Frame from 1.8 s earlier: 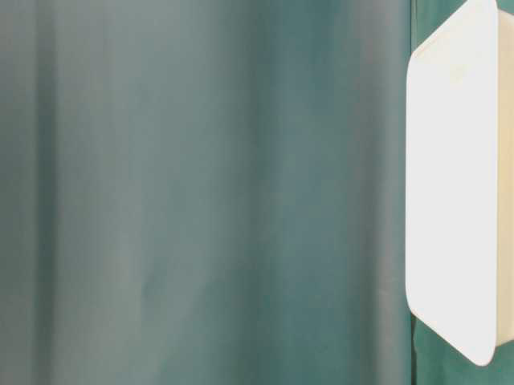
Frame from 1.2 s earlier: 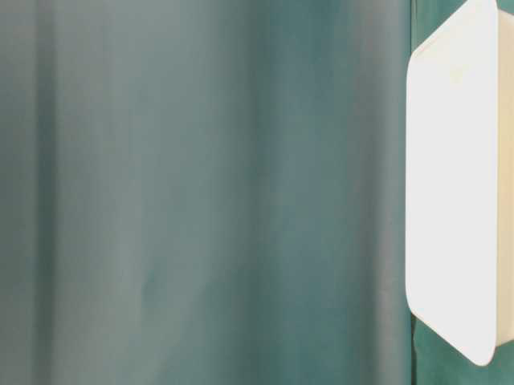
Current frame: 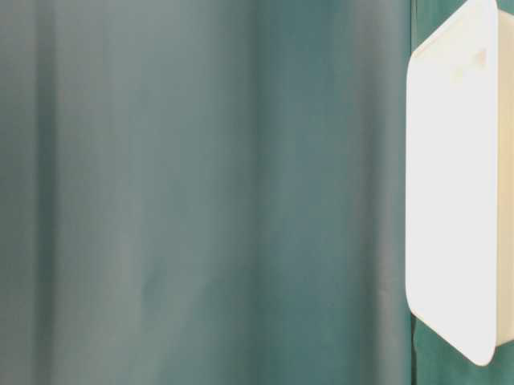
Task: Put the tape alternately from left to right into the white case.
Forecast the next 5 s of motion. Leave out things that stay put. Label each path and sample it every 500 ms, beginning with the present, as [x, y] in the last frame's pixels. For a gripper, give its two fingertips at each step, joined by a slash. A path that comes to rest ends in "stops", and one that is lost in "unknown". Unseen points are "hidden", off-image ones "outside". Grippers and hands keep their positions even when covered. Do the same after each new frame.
robot's left gripper: outside outside [365, 368]/outside [399, 365]/outside [399, 365]/outside [400, 366]/outside [400, 365]/outside [401, 366]/outside [402, 366]/outside [404, 368]/outside [409, 372]/outside
robot's right gripper: outside outside/[288, 13] [353, 2]/[344, 32] [398, 22]/[381, 48] [413, 6]/[393, 38] outside/[407, 24] outside/[485, 34] outside outside outside outside

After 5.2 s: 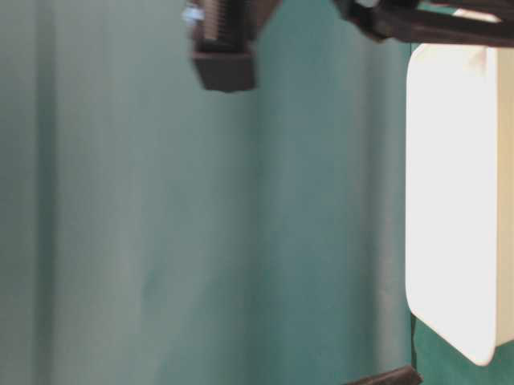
blue tape roll: hidden [512, 58] [454, 125] [440, 140] [427, 155] [414, 170] [442, 170] [454, 170] stops
robot's left gripper: [410, 373]/outside [410, 373]/outside [410, 373]/outside [434, 372]/outside stops
robot's right gripper: outside [489, 73]/[475, 80] [420, 139]/[410, 138] [401, 174]/[393, 169] [395, 171]/[388, 163] [392, 173]/[386, 165] [395, 177]/[382, 162] [397, 182]/[378, 159] [399, 182]/[378, 161] [403, 183]/[377, 170] [435, 164]/[399, 166]

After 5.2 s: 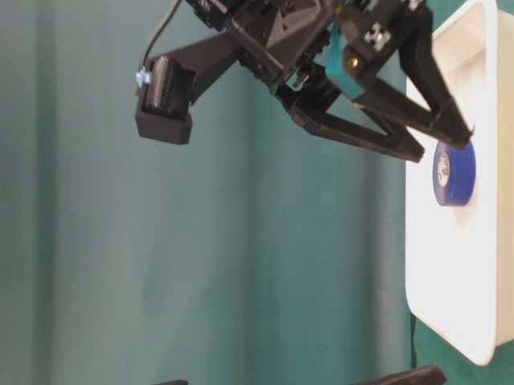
robot's left gripper: [434, 371]/outside [436, 373]/outside [446, 375]/outside outside outside outside outside outside outside outside outside
robot's right gripper: [449, 150]/[408, 160] [496, 106]/[441, 135] [501, 98]/[445, 129] [509, 91]/[451, 124] [512, 87]/[455, 122] stops

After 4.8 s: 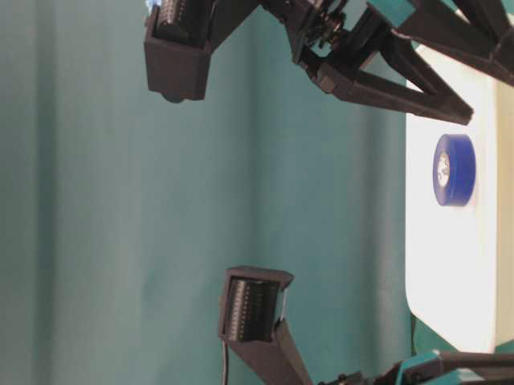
black tape roll: hidden [495, 327] [445, 305] [418, 294] [421, 274] [437, 266] [453, 259] [481, 239] stops
robot's left gripper: outside [511, 332]/outside [446, 297]/[449, 298] [418, 288]/[420, 288] [424, 263]/[427, 263] [428, 257]/[430, 257] [426, 258]/[433, 256] [422, 258]/[437, 256] [422, 258]/[438, 255] [421, 270]/[438, 273] [449, 297]/[471, 310]

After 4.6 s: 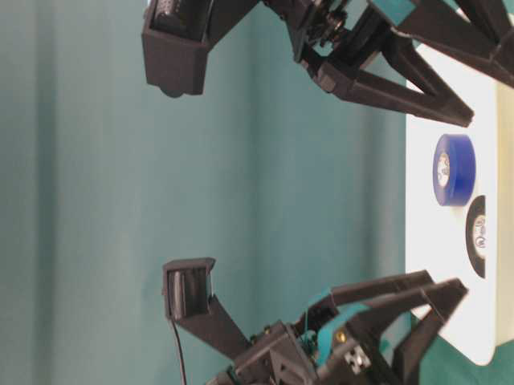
robot's left gripper: [425, 275]/[443, 280] [458, 304]/[481, 319] [493, 334]/outside stops
robot's right gripper: [512, 90]/[455, 125] [512, 90]/[455, 125] [512, 89]/[455, 125] outside/[456, 125] outside/[490, 74] outside outside outside outside outside outside

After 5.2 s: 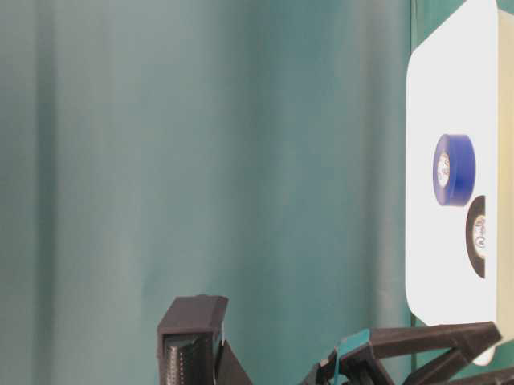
white tape roll: hidden hidden hidden [512, 4] [502, 21] [462, 44] [441, 70] [450, 80] [466, 87] [476, 91] [477, 91]
robot's right gripper: outside outside outside outside [485, 31]/[469, 38] [435, 62]/[422, 63] [413, 85]/[402, 83] [419, 92]/[409, 89] [423, 93]/[407, 88] [429, 96]/[400, 86] [429, 96]/[400, 86]

